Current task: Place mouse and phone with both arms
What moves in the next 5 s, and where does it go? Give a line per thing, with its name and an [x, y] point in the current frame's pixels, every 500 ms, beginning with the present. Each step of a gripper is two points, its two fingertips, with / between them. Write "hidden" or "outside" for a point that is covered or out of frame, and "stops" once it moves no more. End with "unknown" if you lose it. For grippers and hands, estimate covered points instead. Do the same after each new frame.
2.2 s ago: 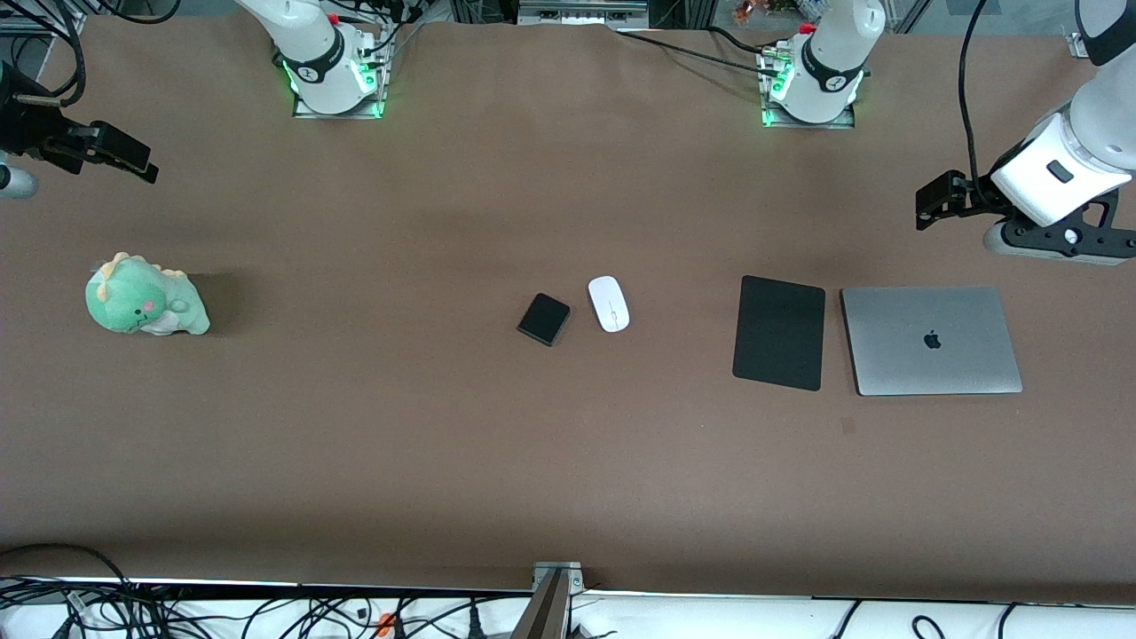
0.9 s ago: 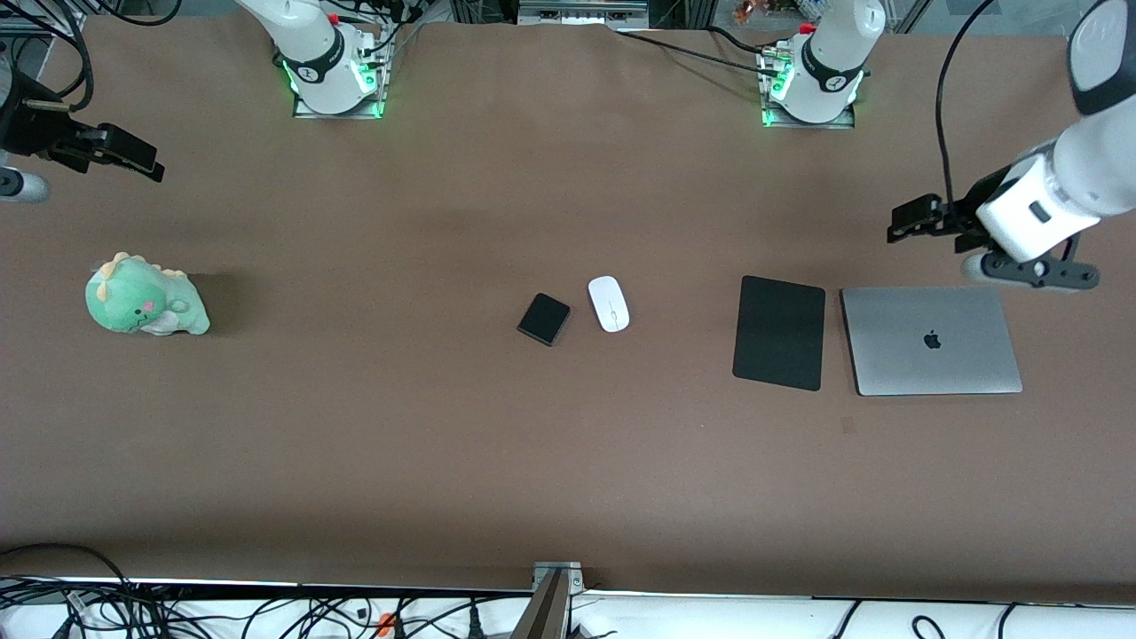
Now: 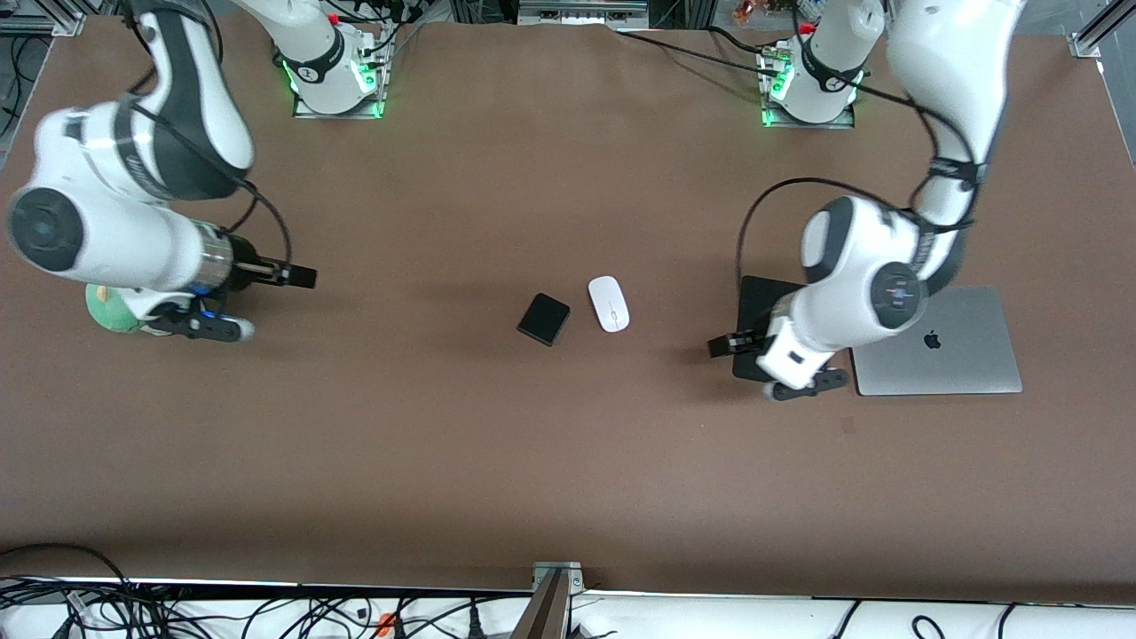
white computer mouse: [609, 304] [609, 304] [609, 304] hidden hidden hidden [818, 337] [810, 339] [795, 341] stops
robot's left gripper: [713, 351]/[758, 342] [630, 349]/[672, 336] [598, 325]/[642, 317] [587, 312]/[630, 305] [596, 315]/[623, 310] [658, 328]/[689, 322] [783, 353]/[816, 356] [784, 347]/[814, 352] [775, 344]/[811, 349] [779, 352]/[828, 359] [838, 326]/[898, 336]
robot's right gripper: [256, 270]/[310, 280] [310, 290]/[361, 306] [332, 302]/[379, 322] [348, 304]/[395, 325] [353, 306]/[401, 325] [391, 309]/[439, 327] [468, 304]/[512, 323] [507, 299]/[549, 316] [520, 318]/[561, 334] stops

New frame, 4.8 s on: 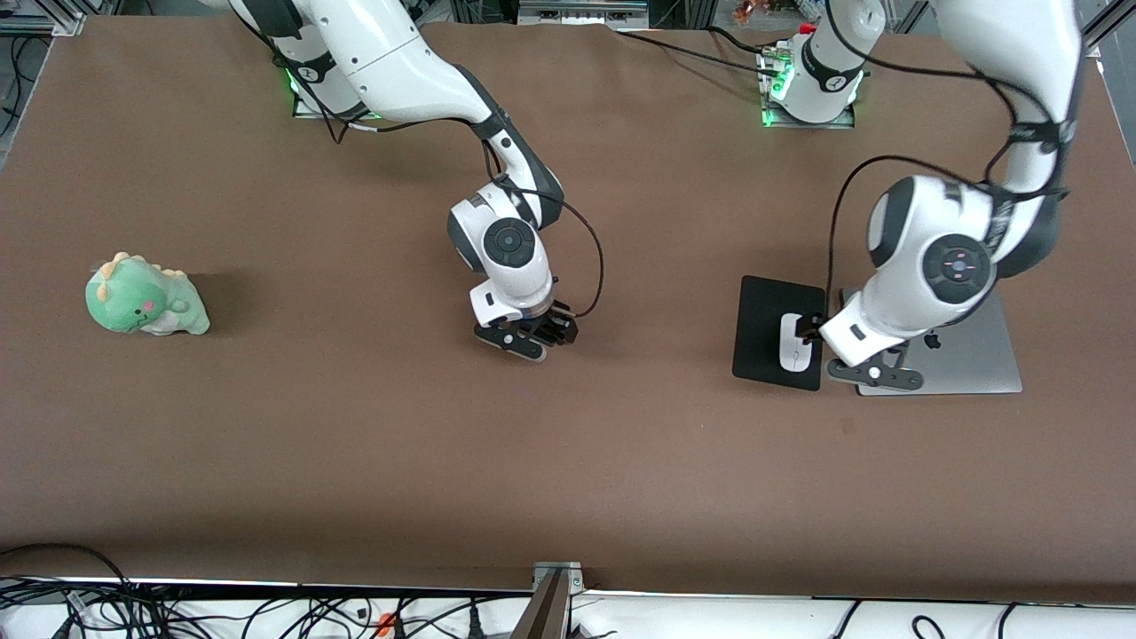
small black folded phone: [543, 319] [543, 319] [532, 323] [502, 332] [411, 352] [325, 355] [287, 346] [274, 339] stops
robot's left gripper: [805, 340]/[859, 349] [873, 299]/[939, 308] [924, 258]/[998, 265] [930, 252]/[999, 258] [929, 241]/[997, 247] [929, 243]/[997, 249] [929, 251]/[998, 257] [924, 244]/[995, 251] [936, 237]/[1008, 242] [943, 240]/[1016, 240] [951, 239]/[1026, 239]
robot's right gripper: [519, 324]/[560, 340] [518, 323]/[559, 339] [522, 324]/[556, 337] [492, 330]/[529, 341] [383, 371]/[426, 371] [297, 375]/[340, 374] [235, 355]/[276, 353] [242, 348]/[281, 347] [247, 349]/[286, 347] [248, 352]/[292, 347] [215, 336]/[260, 328]

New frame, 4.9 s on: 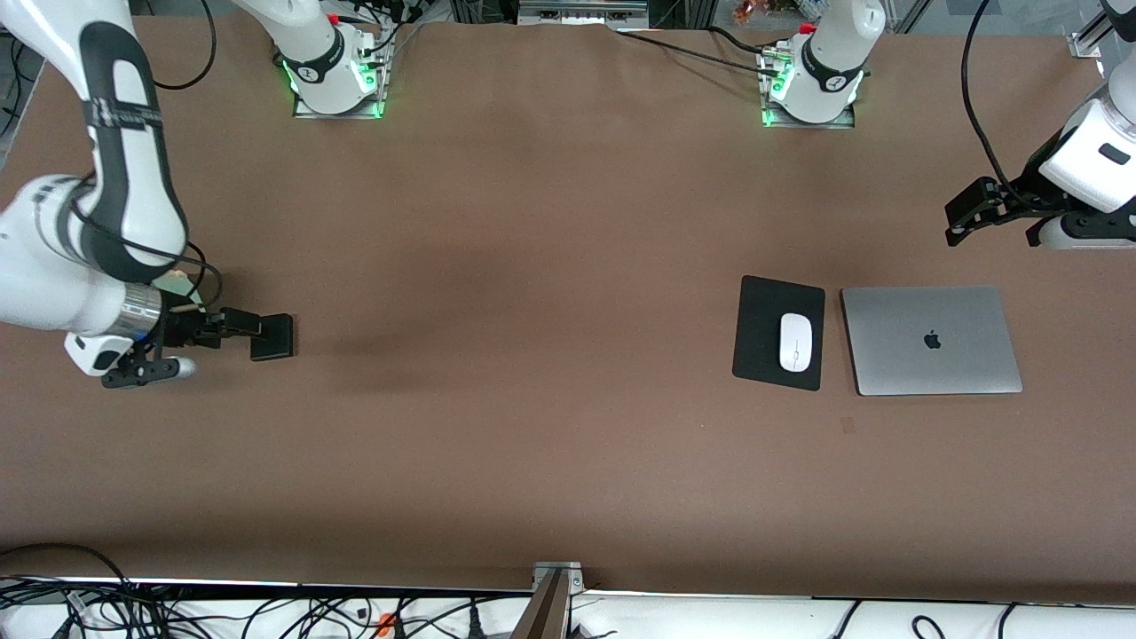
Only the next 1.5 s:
robot's right gripper: [220, 342]/[265, 334] [164, 290]/[217, 284] [99, 193]/[165, 193] [73, 161]/[144, 162]

